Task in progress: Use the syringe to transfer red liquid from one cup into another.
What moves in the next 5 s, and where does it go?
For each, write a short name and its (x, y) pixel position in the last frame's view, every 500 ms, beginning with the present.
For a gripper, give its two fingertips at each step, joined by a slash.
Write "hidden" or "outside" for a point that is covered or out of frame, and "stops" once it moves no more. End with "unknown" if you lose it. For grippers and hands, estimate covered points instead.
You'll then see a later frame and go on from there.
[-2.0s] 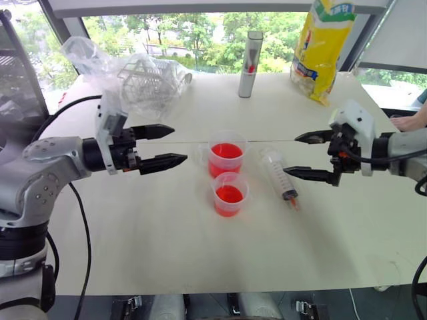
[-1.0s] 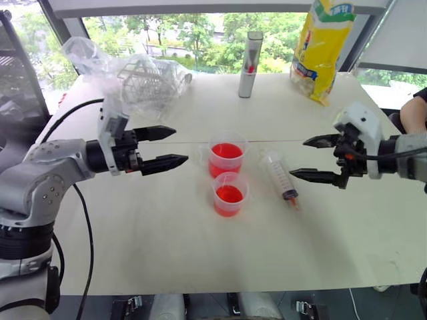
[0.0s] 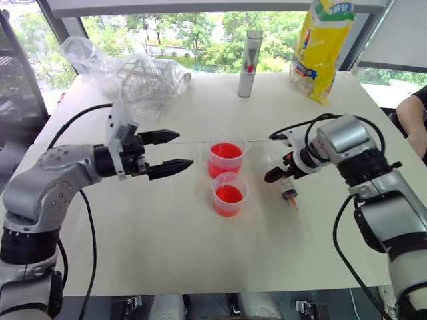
clear plastic syringe: (279, 175) (280, 175) (282, 81) (238, 81) (225, 118) (225, 121) (224, 124) (223, 126) (223, 128) (224, 126) (225, 124)
left gripper: (180, 135)/(193, 161) (179, 136)/(194, 163) (177, 105)/(191, 133) (181, 83)/(194, 111) (207, 79)/(217, 109) (218, 88)/(228, 118) (223, 89)/(233, 113) (227, 96)/(233, 107) (229, 99)/(233, 103) (230, 95)/(234, 99) (230, 90)/(234, 94)
right gripper: (281, 171)/(265, 179) (281, 169)/(268, 174) (287, 75)/(268, 79) (246, 76)/(223, 85) (232, 113)/(214, 122) (232, 115)/(213, 125) (230, 118)/(212, 127) (230, 121)/(211, 129) (230, 122)/(211, 130) stops

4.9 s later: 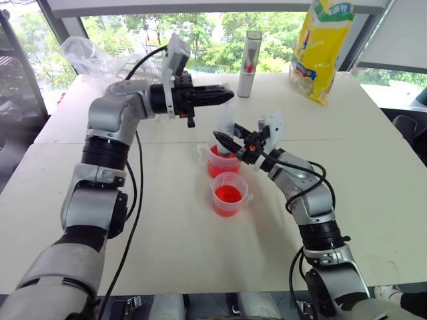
clear plastic syringe: (225, 124) (225, 123) (223, 121) (223, 111) (230, 106) (232, 129) (232, 137) (232, 138) (237, 137) (235, 138) (232, 142)
left gripper: (230, 90)/(234, 95) (225, 87)/(231, 94) (200, 81)/(210, 97) (180, 74)/(194, 97) (189, 64)/(203, 87) (207, 70)/(217, 95) (220, 72)/(226, 98) (230, 73)/(235, 98) (244, 84)/(248, 94) (245, 88)/(249, 94) (242, 97)/(246, 102)
right gripper: (232, 123)/(213, 131) (231, 124)/(213, 133) (229, 124)/(211, 132) (230, 114)/(211, 124) (237, 115)/(213, 128) (239, 136)/(217, 150) (239, 142)/(218, 155) (239, 143)/(218, 156) (242, 141)/(221, 154) (241, 141)/(220, 154) (238, 140)/(218, 153)

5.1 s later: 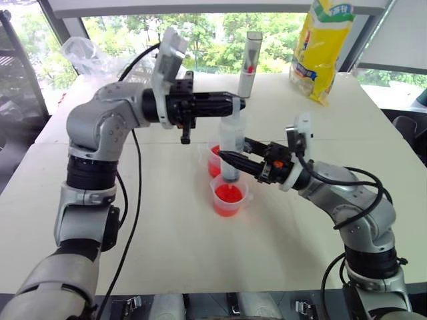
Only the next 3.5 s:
clear plastic syringe: (232, 143) (229, 149) (234, 142) (243, 125) (260, 116) (284, 148) (280, 174) (281, 175)
left gripper: (242, 99)/(246, 104) (237, 109)/(240, 114) (231, 106)/(236, 117) (215, 101)/(221, 129) (191, 100)/(201, 125) (194, 113)/(204, 140) (191, 129)/(202, 157) (189, 129)/(200, 157)
right gripper: (238, 139)/(218, 153) (235, 145)/(215, 157) (240, 138)/(218, 150) (249, 123)/(225, 135) (266, 115)/(243, 125) (288, 136)/(268, 142) (283, 161)/(267, 168) (291, 156)/(274, 161)

